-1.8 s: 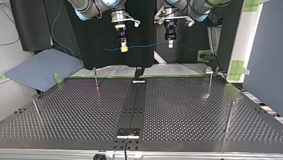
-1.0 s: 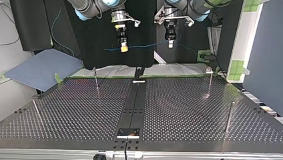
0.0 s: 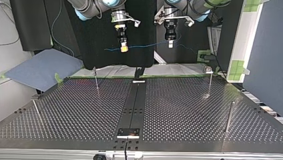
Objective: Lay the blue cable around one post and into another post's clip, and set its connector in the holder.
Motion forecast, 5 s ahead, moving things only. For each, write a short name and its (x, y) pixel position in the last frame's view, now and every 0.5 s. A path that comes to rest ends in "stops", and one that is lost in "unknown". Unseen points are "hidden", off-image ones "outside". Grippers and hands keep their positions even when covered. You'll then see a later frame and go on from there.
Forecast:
robot's left gripper: (170, 47) (170, 47) (170, 47) (170, 47) (170, 47) (169, 51) (169, 51) (169, 52) (166, 50) stops
robot's right gripper: (124, 48) (124, 48) (124, 48) (130, 42) (131, 41) (131, 41) (131, 41) (131, 41) (131, 41) (129, 44) (120, 52)

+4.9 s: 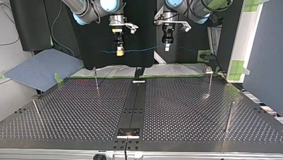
blue cable: (147, 49) (147, 50) (147, 52) (148, 54) (152, 59) (157, 63) (164, 68) (170, 72) (177, 77) (184, 84) (193, 89)
robot's left gripper: (167, 50) (166, 54) (168, 57) (172, 59) (179, 62) (190, 68) (203, 76) (215, 78) (225, 91) (237, 99) (256, 112)
robot's right gripper: (121, 52) (121, 52) (119, 54) (122, 57) (127, 61) (130, 66) (134, 70) (137, 74) (145, 77) (152, 83) (156, 86)

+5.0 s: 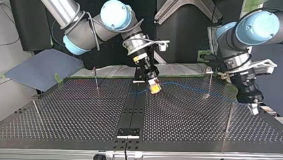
blue cable: (193, 89) (198, 93) (197, 95) (196, 97) (193, 96) (188, 97) (186, 95) (186, 96) (186, 97) (187, 96) (186, 95)
robot's left gripper: (256, 112) (264, 119) (264, 121) (264, 123) (257, 120) (247, 115) (235, 111) (239, 113) (241, 110) (247, 104) (239, 105)
robot's right gripper: (156, 86) (155, 89) (152, 91) (151, 91) (150, 91) (147, 92) (147, 90) (141, 90) stops

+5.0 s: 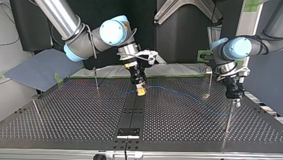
blue cable: (186, 95) (184, 97) (183, 98) (183, 98) (178, 100) (171, 99) (166, 97) (163, 93) (162, 92) (162, 91) (163, 87)
robot's left gripper: (238, 105) (233, 105) (237, 104) (236, 104) (229, 104) (227, 104) (227, 104) (226, 104) stops
robot's right gripper: (142, 89) (140, 90) (138, 91) (137, 91) (127, 90) (113, 87) (100, 82) (88, 75) (82, 68) (85, 59) (82, 46)

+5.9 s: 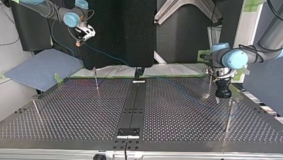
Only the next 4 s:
robot's left gripper: (224, 103) (224, 103) (225, 102) (226, 102) (227, 101) (228, 94) (225, 93) (227, 95) (228, 94)
robot's right gripper: (80, 43) (82, 48) (76, 56) (74, 53) (76, 52) stops

